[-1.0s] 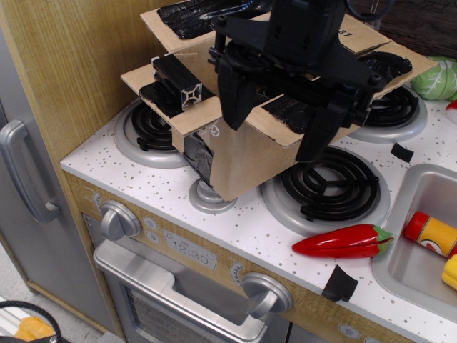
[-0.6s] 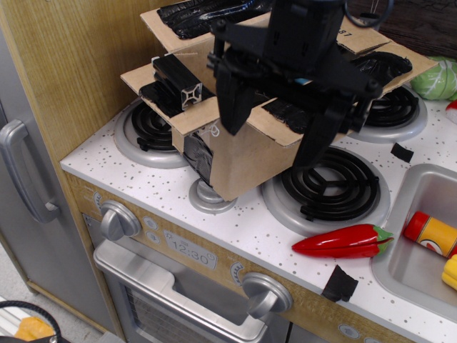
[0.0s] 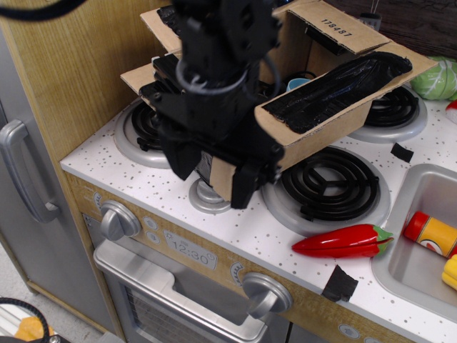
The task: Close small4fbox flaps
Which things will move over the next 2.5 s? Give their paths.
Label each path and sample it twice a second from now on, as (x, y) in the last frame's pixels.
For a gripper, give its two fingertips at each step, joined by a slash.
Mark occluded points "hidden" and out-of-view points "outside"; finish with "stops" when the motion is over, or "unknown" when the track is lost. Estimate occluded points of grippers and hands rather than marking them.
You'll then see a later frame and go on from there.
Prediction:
small cardboard box flap: (175, 96) (175, 96) (175, 94) (186, 71) (208, 61) (223, 64)
black robot gripper: (183, 179)/(239, 208) (160, 182)/(212, 215) (151, 166)/(196, 199) (176, 122)/(223, 161) (205, 82)/(251, 127) (241, 72)/(282, 115)

